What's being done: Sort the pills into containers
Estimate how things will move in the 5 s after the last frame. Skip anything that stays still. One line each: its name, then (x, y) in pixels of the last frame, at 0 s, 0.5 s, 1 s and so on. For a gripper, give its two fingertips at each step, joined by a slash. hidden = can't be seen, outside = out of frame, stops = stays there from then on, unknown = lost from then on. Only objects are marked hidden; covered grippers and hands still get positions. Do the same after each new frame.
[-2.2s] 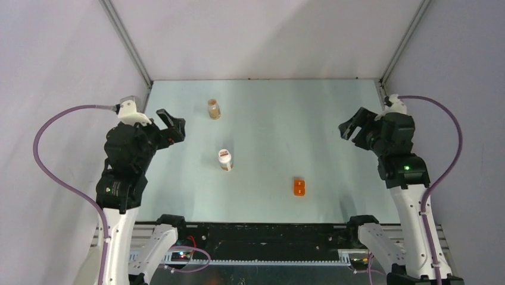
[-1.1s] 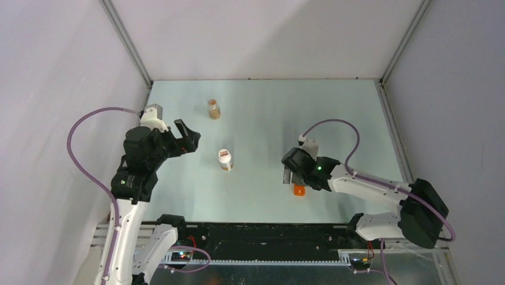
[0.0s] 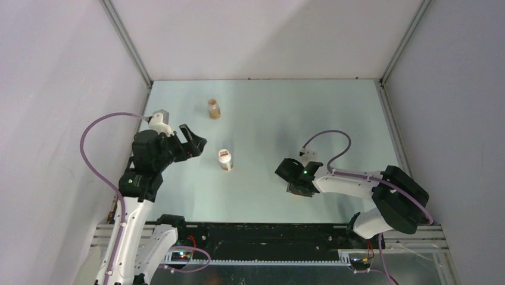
orange pill box: hidden (270, 170) (268, 161) (264, 161) (263, 161) (262, 161) (263, 160) (264, 161) (264, 160) (272, 158) (287, 158)
robot's left gripper: (186, 144)/(205, 140) (224, 154)/(238, 150) (239, 152)/(251, 152) (252, 159)/(260, 158) (260, 159)/(261, 159) (261, 158)/(262, 158) (258, 157)/(259, 157) (258, 157)/(258, 157) (259, 156)/(260, 156) (244, 153)/(260, 154) (226, 154)/(245, 152)
robot's right gripper: (294, 189)/(304, 191) (270, 179)/(279, 178) (264, 167)/(273, 166) (260, 168)/(268, 166) (258, 168)/(266, 165) (260, 170)/(271, 164) (274, 162)/(280, 159) (273, 160)/(283, 157) (270, 162)/(274, 160) (278, 155)/(278, 155) (297, 161)/(297, 161)

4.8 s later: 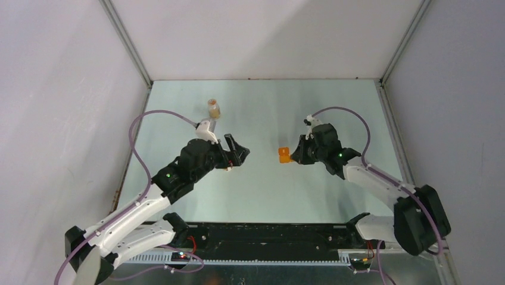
white pill bottle: (225, 160) (225, 160) (225, 160) (225, 160) (225, 160) (225, 160) (248, 146) (260, 146) (262, 151) stops
robot's left gripper: (229, 152)/(248, 150) (224, 153)/(243, 151) (221, 155)/(241, 152) (198, 154)/(219, 148) (177, 161)/(198, 151) (176, 162)/(196, 152) (201, 155)/(223, 154) (245, 143)/(260, 155) (261, 146)/(268, 156) (263, 150)/(271, 161) (262, 150)/(269, 159)
robot's right gripper: (292, 157)/(292, 157) (297, 160)/(297, 160) (295, 156)/(306, 156) (251, 159)/(268, 152) (217, 163)/(231, 153) (219, 161)/(230, 155) (242, 145)/(253, 143) (257, 138)/(268, 138) (257, 145)/(268, 146) (257, 145)/(267, 145) (254, 148)/(270, 146)

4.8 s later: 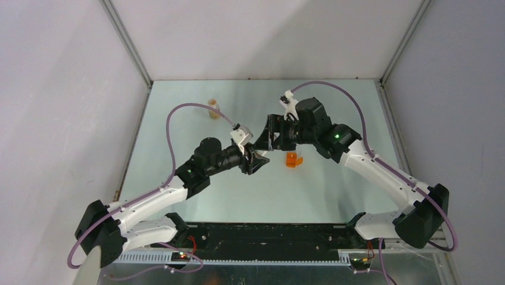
white pill bottle: (261, 152) (267, 157) (269, 159) (268, 160) (267, 160) (266, 160) (265, 159) (264, 153) (264, 147) (265, 146) (268, 147)
robot's left gripper: (262, 150)/(269, 159) (271, 161)/(274, 171) (275, 166)/(275, 177) (274, 167)/(274, 179) (272, 166)/(272, 179) (269, 168)/(269, 181) (268, 164)/(269, 177) (264, 150)/(270, 161) (264, 150)/(270, 161) (260, 144)/(271, 162) (265, 143)/(273, 157)
robot's right gripper: (254, 146)/(269, 146) (267, 149)/(278, 138) (269, 157)/(274, 144) (270, 157)/(272, 148) (273, 154)/(275, 146) (279, 141)/(283, 136) (277, 139)/(287, 133) (267, 140)/(282, 139) (264, 135)/(277, 137) (263, 135)/(271, 137) (269, 134)/(276, 135)

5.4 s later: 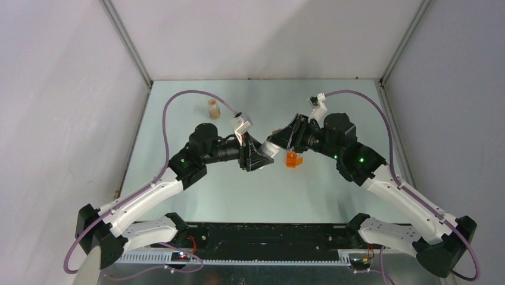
white pill bottle: (269, 148) (270, 151) (273, 154) (278, 152) (284, 149) (286, 152) (283, 157) (279, 161) stops
robot's left gripper: (268, 150)/(273, 159) (267, 155)/(271, 165) (266, 156)/(271, 166) (269, 156)/(274, 164) (274, 150)/(280, 159) (275, 156)/(281, 165) (276, 158)/(282, 167) (278, 158)/(283, 168) (276, 157)/(280, 168) stops
robot's right gripper: (268, 138)/(275, 139) (271, 131)/(283, 134) (297, 134)/(304, 136) (307, 162)/(312, 163) (313, 165)/(318, 167) (319, 164)/(323, 166) (320, 163)/(325, 166) (321, 164)/(325, 167) stops

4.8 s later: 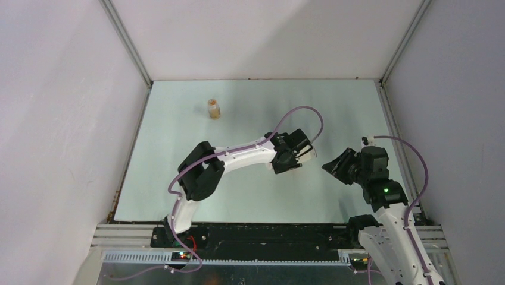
white pill bottle: (278, 163) (279, 163) (279, 163) (279, 163) hidden hidden hidden (269, 130) (257, 127) (256, 131) (260, 137)
robot's left gripper: (275, 158)/(279, 169) (275, 157)/(278, 168) (276, 156)/(278, 167) (276, 156)/(278, 167) (274, 155)/(277, 166) (272, 150)/(277, 161) (273, 138)/(281, 148) (266, 129)/(275, 140) (256, 124)/(266, 135) (255, 126)/(264, 137) (261, 134)/(269, 146)
robot's right gripper: (324, 166)/(328, 169) (324, 167)/(328, 170) (324, 168)/(329, 171) (324, 168)/(329, 171) (324, 167)/(329, 171) (324, 167)/(329, 171) (305, 158)/(312, 162) (268, 144)/(280, 140) (255, 141)/(270, 133) (260, 132)/(276, 122) (252, 130)/(267, 124)

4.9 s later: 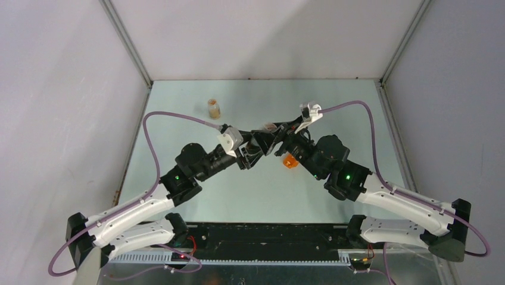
white pill bottle: (260, 137) (259, 137) (254, 138) (248, 143) (240, 153) hidden hidden (226, 173) stops
robot's left gripper: (261, 134)/(269, 146) (261, 134)/(269, 145) (256, 135)/(265, 146) (242, 134)/(261, 149) (207, 150)/(230, 152) (183, 154)/(204, 148) (179, 154)/(199, 146) (186, 153)/(205, 147) (202, 156)/(214, 151) (214, 168)/(221, 164) (215, 168)/(220, 165)
robot's right gripper: (252, 130)/(266, 124) (253, 134)/(264, 130) (247, 135)/(258, 131) (241, 138)/(251, 134) (237, 142)/(248, 136) (217, 167)/(225, 158) (214, 173)/(225, 161) (215, 176)/(228, 161) (229, 166)/(240, 163) (228, 169)/(234, 169) (226, 168)/(232, 168)

